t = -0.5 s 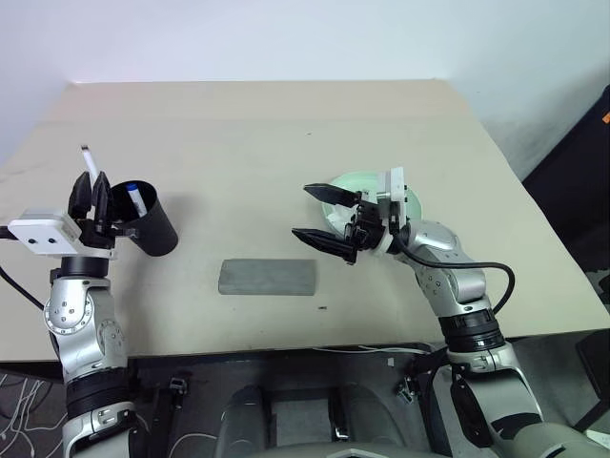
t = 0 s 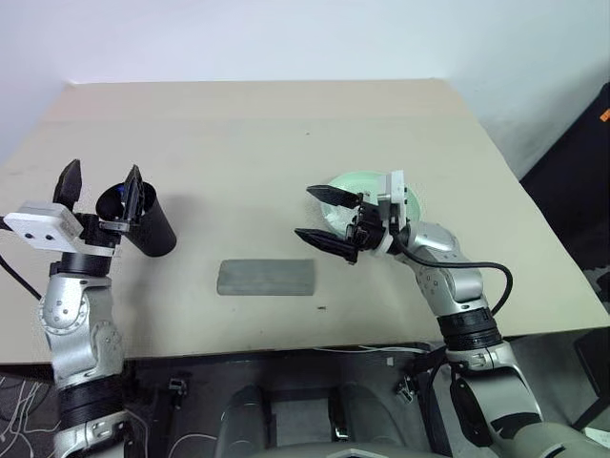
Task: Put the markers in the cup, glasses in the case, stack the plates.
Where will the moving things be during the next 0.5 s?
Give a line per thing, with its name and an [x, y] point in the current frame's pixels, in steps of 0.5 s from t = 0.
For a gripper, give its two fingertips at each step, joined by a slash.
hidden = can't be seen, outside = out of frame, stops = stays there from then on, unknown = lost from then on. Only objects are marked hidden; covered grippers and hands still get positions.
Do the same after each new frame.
left gripper: [77, 159]/[135, 165] [130, 211]/[173, 234]
right gripper: [307, 189]/[295, 230] [319, 188]/[307, 226]

